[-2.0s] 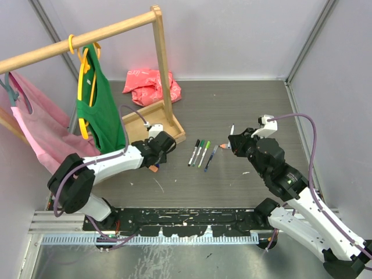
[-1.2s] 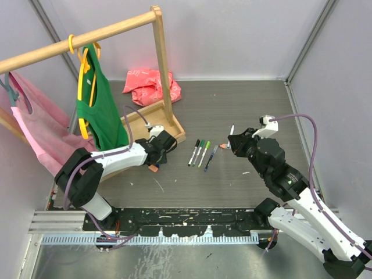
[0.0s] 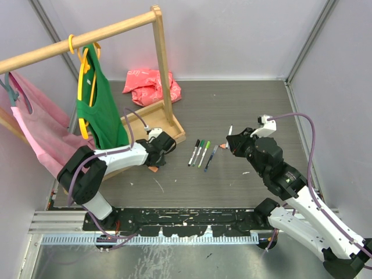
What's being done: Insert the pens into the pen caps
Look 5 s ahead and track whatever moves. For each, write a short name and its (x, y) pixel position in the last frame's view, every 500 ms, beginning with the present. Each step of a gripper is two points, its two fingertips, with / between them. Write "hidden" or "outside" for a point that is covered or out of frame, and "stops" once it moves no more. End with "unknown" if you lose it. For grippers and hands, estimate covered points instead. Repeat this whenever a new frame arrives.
white marker pen: (230, 137) (230, 136) (231, 136) (233, 136) (233, 136) (233, 136) (234, 135) (229, 134) (218, 131) (208, 131) (201, 132)
robot's left gripper: (155, 162)/(158, 162) (156, 162)/(158, 162) (163, 157)/(165, 157) (190, 170)/(192, 171) (197, 179)/(200, 180) (199, 180)/(202, 181) (198, 176)/(204, 178) (189, 155)/(199, 159) (183, 141)/(194, 146) (189, 140)/(198, 146) (195, 140)/(202, 144)
robot's right gripper: (228, 137)/(230, 137) (229, 137)/(231, 137) (230, 136)/(231, 137) (231, 136)/(233, 136) (231, 136)/(233, 136) (231, 136)/(233, 136) (232, 136)/(233, 136) (231, 135)/(233, 135) (216, 131)/(217, 131) (203, 129)/(204, 128) (200, 133)/(200, 132)

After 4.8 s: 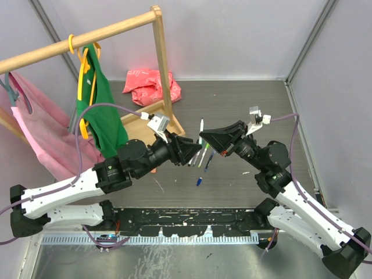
white marker pen: (201, 131) (200, 132) (199, 133) (199, 133) (202, 135) (205, 135) (205, 135) (204, 133) (191, 129) (174, 123) (168, 126)
robot's left gripper: (194, 140)/(201, 145) (198, 139)/(202, 141) (201, 140)/(202, 141) (200, 142)/(201, 142) (202, 143)/(203, 144) (205, 143)/(205, 144) (202, 139)/(208, 143) (206, 136)/(209, 139) (207, 135)/(208, 136) (185, 128)/(186, 128) (171, 131)/(172, 131)
robot's right gripper: (201, 131)/(202, 130) (199, 134)/(199, 133) (199, 134)/(200, 133) (202, 129)/(204, 127) (201, 131)/(203, 128) (202, 130)/(203, 129) (202, 131)/(203, 130) (201, 130)/(202, 129) (201, 129)/(202, 128) (208, 130)/(213, 128) (209, 154)/(215, 155)

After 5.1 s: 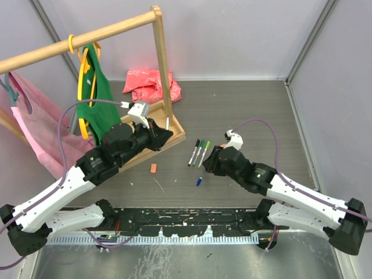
white marker pen: (167, 127) (165, 128) (163, 130) (163, 130) (162, 132) (162, 133) (162, 133) (167, 132) (173, 132) (180, 135) (183, 138)
blue pen cap: (199, 181) (199, 181) (199, 181) (199, 181) (199, 181) (199, 181) hidden (194, 138) (196, 129) (196, 122) (193, 123)
robot's left gripper: (170, 131)/(171, 132) (168, 135)/(169, 135) (166, 136)/(167, 136) (166, 136)/(167, 137) (166, 139)/(167, 139) (165, 139)/(167, 139) (165, 139)/(167, 139) (169, 137)/(170, 138) (178, 137)/(179, 138) (184, 138)/(185, 139) (188, 144)/(189, 145)
robot's right gripper: (204, 163)/(211, 164) (199, 171)/(207, 173) (197, 173)/(205, 176) (197, 177)/(204, 180) (197, 179)/(202, 181) (198, 180)/(202, 181) (200, 179)/(203, 180) (194, 149)/(197, 150) (196, 125)/(198, 124) (195, 119)/(197, 118) (192, 121)/(194, 118)

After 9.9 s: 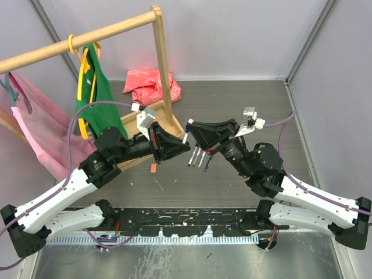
white marker pen: (185, 139) (186, 139) (186, 138) (184, 134) (184, 133) (183, 131) (182, 123) (181, 123) (184, 127) stops
blue pen cap: (189, 126) (189, 128) (191, 127) (189, 123) (188, 121) (188, 119) (186, 110) (184, 110) (189, 114) stops
robot's left gripper: (189, 144)/(190, 145) (190, 144)/(190, 145) (190, 142)/(190, 143) (187, 137)/(188, 138) (186, 136)/(187, 137) (188, 134)/(188, 136) (186, 126)/(187, 127) (186, 126)/(187, 128) (190, 131)/(190, 133) (190, 130)/(190, 132) (188, 127)/(188, 128)
robot's right gripper: (188, 124)/(189, 122) (189, 126)/(190, 124) (189, 125)/(191, 124) (186, 122)/(187, 121) (183, 123)/(185, 122) (185, 119)/(187, 118) (181, 127)/(188, 121) (187, 118)/(199, 109) (179, 108)/(192, 100) (181, 109)/(185, 107) (178, 109)/(181, 108)

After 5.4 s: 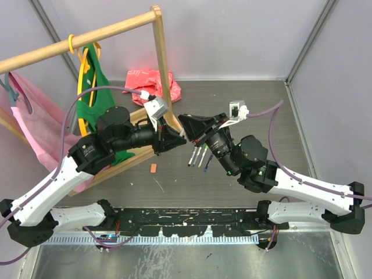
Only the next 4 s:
white marker pen: (182, 133) (184, 119) (183, 114) (185, 120) (187, 124) (186, 125) (186, 124) (190, 126) (204, 134)
blue pen cap: (187, 121) (188, 108) (185, 101) (189, 108) (190, 112) (190, 113) (190, 113) (194, 113) (207, 121)
robot's left gripper: (185, 136)/(186, 137) (189, 125)/(189, 126) (189, 118)/(189, 120) (192, 125)/(192, 127) (192, 129)/(193, 130) (192, 132)/(193, 133) (191, 130)/(192, 136) (188, 131)/(191, 139) (173, 134)/(179, 141)
robot's right gripper: (176, 119)/(179, 118) (179, 116)/(185, 114) (190, 120)/(197, 114) (184, 124)/(190, 119) (183, 123)/(189, 119) (181, 123)/(183, 121) (180, 123)/(182, 121) (187, 120)/(189, 119) (205, 123)/(207, 123)

